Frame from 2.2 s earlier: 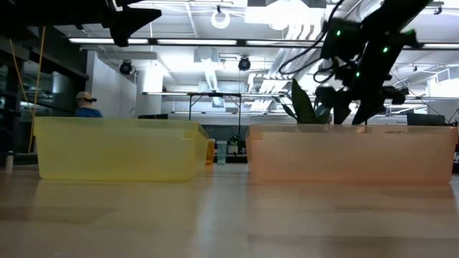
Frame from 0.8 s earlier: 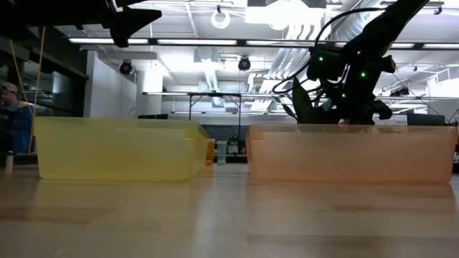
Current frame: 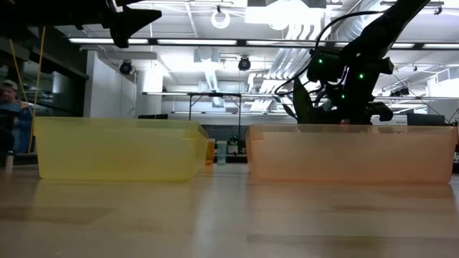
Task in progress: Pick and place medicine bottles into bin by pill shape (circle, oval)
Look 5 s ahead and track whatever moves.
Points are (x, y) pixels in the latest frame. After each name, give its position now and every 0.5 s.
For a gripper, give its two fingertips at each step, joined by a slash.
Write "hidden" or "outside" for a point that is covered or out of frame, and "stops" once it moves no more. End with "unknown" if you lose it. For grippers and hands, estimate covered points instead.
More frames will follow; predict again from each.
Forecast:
green leafy plant: (306, 113) (306, 113) (306, 113) (306, 113) (306, 113) (307, 113) (308, 113) (309, 113) (311, 113) (321, 113) (324, 113)
robot's right gripper: (333, 141)/(344, 140) (335, 152)/(346, 151) (354, 145)/(364, 142) (368, 147)/(374, 142) (380, 155)/(386, 146) (379, 164)/(379, 153) (373, 167)/(374, 161) (379, 163)/(380, 157) (365, 143)/(380, 140) (374, 142)/(391, 139) (381, 152)/(399, 150)

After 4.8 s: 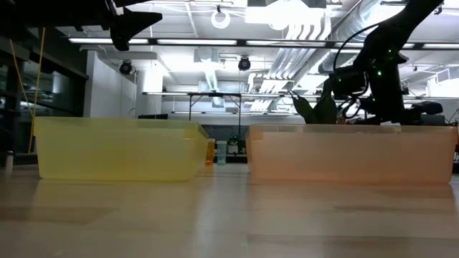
teal pill bottle: hidden hidden hidden hidden hidden hidden hidden hidden (363, 93) (327, 58) (284, 38)
robot's right gripper: (387, 152)/(405, 149) (382, 152)/(400, 150) (382, 151)/(401, 150) (384, 154)/(403, 152) (385, 167)/(405, 165) (387, 169)/(400, 168) (390, 156)/(399, 155) (377, 124)/(386, 125) (359, 97)/(366, 99) (315, 50)/(319, 55) (274, 33)/(276, 39)

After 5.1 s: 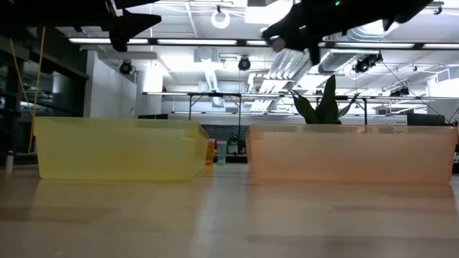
teal pill bottle: (273, 39) (217, 70) (174, 103) (155, 125) hidden hidden hidden hidden hidden hidden hidden
robot's left gripper: (160, 18)/(161, 2) (160, 18)/(161, 2) (161, 20)/(162, 4) (161, 21)/(162, 6) (161, 21)/(162, 6) (161, 25)/(162, 11) (157, 16)/outside (157, 21)/(156, 5) (157, 21)/(156, 5) (157, 34)/(153, 19) (76, 33)/(32, 3)
robot's right gripper: (262, 37)/(265, 44) (210, 72)/(212, 79) (163, 99)/(167, 104) (155, 123)/(159, 126) (154, 123)/(163, 127) (193, 71)/(199, 79) outside/(254, 11) outside/(249, 3) outside/(249, 4) outside/(250, 11) outside/(249, 15)

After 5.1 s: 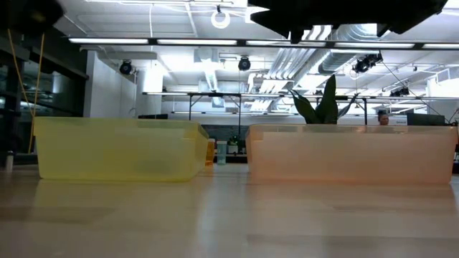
pink pill bottle: hidden hidden hidden hidden hidden hidden hidden (160, 58) (200, 52) (255, 78) hidden
robot's left gripper: (46, 42)/outside outside outside outside outside outside (79, 8)/(69, 10) (129, 55)/(129, 58) (199, 38)/(199, 36) (243, 68)/(245, 65) (270, 107)/(273, 106)

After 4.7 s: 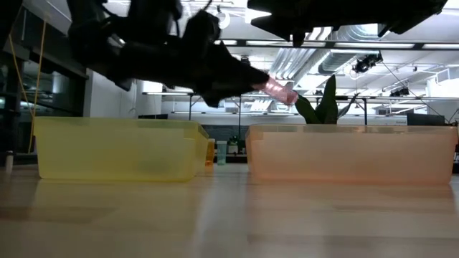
robot's left gripper: (263, 85)/(265, 82) (266, 122)/(269, 122) (262, 119)/(266, 119) (228, 71)/(232, 69) (168, 29)/(170, 21) (159, 19)/(160, 10) stops
robot's right gripper: (248, 5)/(250, 21) (248, 5)/(250, 22) (248, 6)/(250, 22) (248, 5)/(250, 22) (248, 4)/(250, 21) (248, 3)/(250, 20) (248, 18)/(253, 32) (252, 40)/(267, 51) (279, 86)/(302, 90) (299, 131)/(323, 135) (299, 140)/(324, 142)

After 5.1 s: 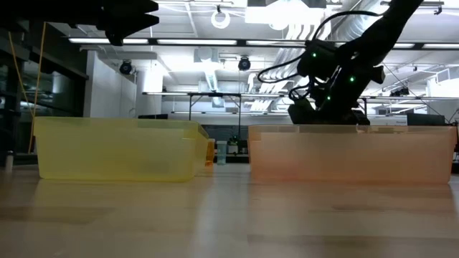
amber pill bottle with white cap: hidden hidden hidden hidden (256, 98) (223, 113) (189, 128) hidden hidden hidden hidden
robot's right gripper: (299, 141)/(324, 143) (301, 141)/(324, 142) (306, 143)/(322, 144) (276, 97)/(288, 103) (258, 75)/(267, 85) (196, 72)/(204, 82) (175, 111)/(185, 115) (176, 115)/(190, 121) (193, 86)/(205, 92) (248, 26)/(252, 43) (246, 25)/(251, 42)

